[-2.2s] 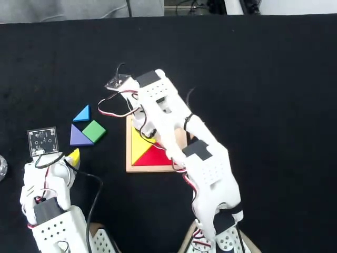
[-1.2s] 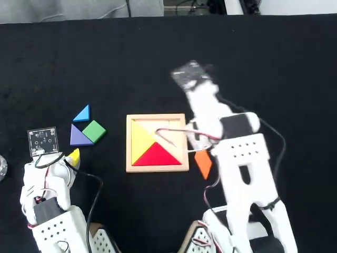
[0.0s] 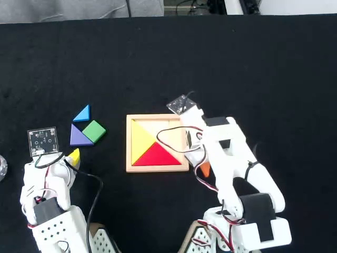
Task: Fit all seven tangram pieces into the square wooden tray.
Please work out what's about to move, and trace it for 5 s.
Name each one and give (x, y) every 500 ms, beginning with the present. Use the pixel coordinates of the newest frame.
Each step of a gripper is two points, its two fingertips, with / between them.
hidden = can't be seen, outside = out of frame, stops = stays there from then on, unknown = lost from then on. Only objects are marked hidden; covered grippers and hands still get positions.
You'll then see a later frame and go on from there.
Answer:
orange parallelogram: (204, 162) (211, 155) (215, 151) (187, 141) (172, 141) (168, 143) (169, 143) (173, 142) stops
right gripper: (197, 163)/(212, 158) (204, 157)/(218, 151) (208, 152)/(222, 147) (180, 141)/(194, 137) (165, 140)/(179, 137) (161, 141)/(175, 138) (159, 141)/(176, 138) (161, 135)/(181, 132) (162, 128)/(180, 123) (160, 130)/(177, 124) (160, 132)/(176, 125)

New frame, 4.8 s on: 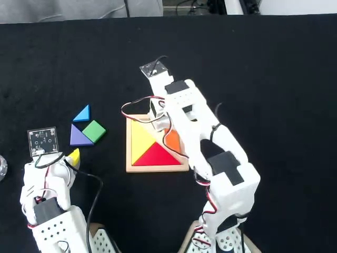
orange parallelogram: (173, 141) (173, 142) (173, 142) (175, 144) (175, 147) stops
left gripper: (74, 153)/(78, 149) (75, 152)/(80, 149) (75, 152)/(80, 149) (75, 152)/(80, 149) (75, 152)/(80, 149) (75, 152)/(80, 149) (75, 152)/(80, 149) (75, 152)/(80, 149) (75, 152)/(80, 149) (88, 166)/(94, 163) (103, 159)/(109, 157)
right gripper: (160, 130)/(177, 124) (159, 134)/(174, 127) (161, 137)/(173, 130) (165, 135)/(175, 129) (167, 142)/(177, 136) (166, 142)/(176, 135) (167, 140)/(177, 134) (182, 131)/(192, 127) (197, 122)/(207, 120) (206, 120)/(216, 119) (206, 116)/(216, 115)

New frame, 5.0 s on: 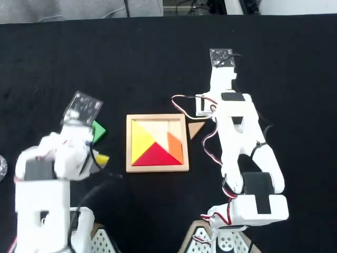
small tan triangle: (195, 129) (195, 129) (193, 122) (193, 129) (192, 130) (192, 130) hidden (203, 132) stops
left gripper: (103, 159)/(109, 157) (103, 152)/(110, 151) (100, 147)/(106, 144) stops
right gripper: (206, 116)/(216, 115) (204, 124)/(214, 123) (199, 122)/(210, 121) (199, 121)/(211, 119) (184, 126)/(196, 123) (188, 133)/(200, 130) (196, 134)/(209, 132) (196, 131)/(211, 130) (194, 130)/(211, 130) (193, 130)/(211, 130) (197, 129)/(213, 130)

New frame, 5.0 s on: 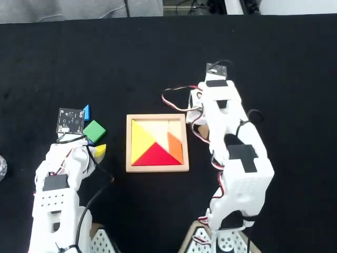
small tan triangle: (204, 131) (204, 131) (181, 134) (163, 139) hidden hidden hidden hidden (163, 141) stops
right gripper: (197, 129)/(213, 130) (198, 129)/(212, 130) (174, 131)/(188, 130) (157, 136)/(170, 134) (149, 142)/(163, 139) (147, 148)/(159, 143) (148, 148)/(161, 143) (152, 145)/(165, 140) (162, 133)/(175, 128) (155, 133)/(168, 128) (157, 137)/(169, 132)

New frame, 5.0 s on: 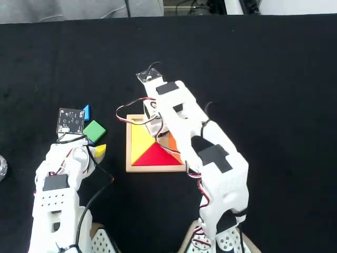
left gripper: (100, 147)/(106, 144) (100, 147)/(106, 144) (100, 147)/(106, 144) (95, 143)/(103, 142) (90, 136)/(104, 141) (87, 129)/(109, 141) (86, 128)/(109, 141) (83, 127)/(105, 139) (87, 127)/(106, 140) (101, 126)/(118, 137) (135, 126)/(151, 135)
right gripper: (157, 137)/(169, 132) (157, 136)/(168, 131) (157, 133)/(168, 128) (179, 125)/(190, 122) (194, 120)/(205, 119) (195, 119)/(206, 118) (195, 119)/(206, 118) (195, 120)/(206, 119) (195, 120)/(206, 119) (201, 119)/(212, 119) (215, 117)/(226, 119)

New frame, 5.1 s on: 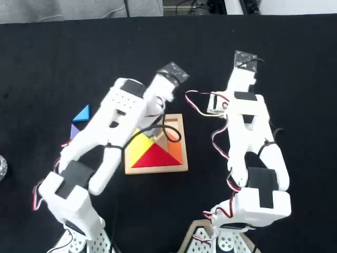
left gripper: (142, 125)/(158, 135) (146, 126)/(162, 137) (146, 125)/(162, 135) (143, 117)/(161, 126) (141, 109)/(160, 116) (104, 113)/(123, 122) (75, 110)/(94, 120) (75, 109)/(93, 118) (75, 109)/(90, 116) (78, 109)/(93, 116) (78, 113)/(94, 122)

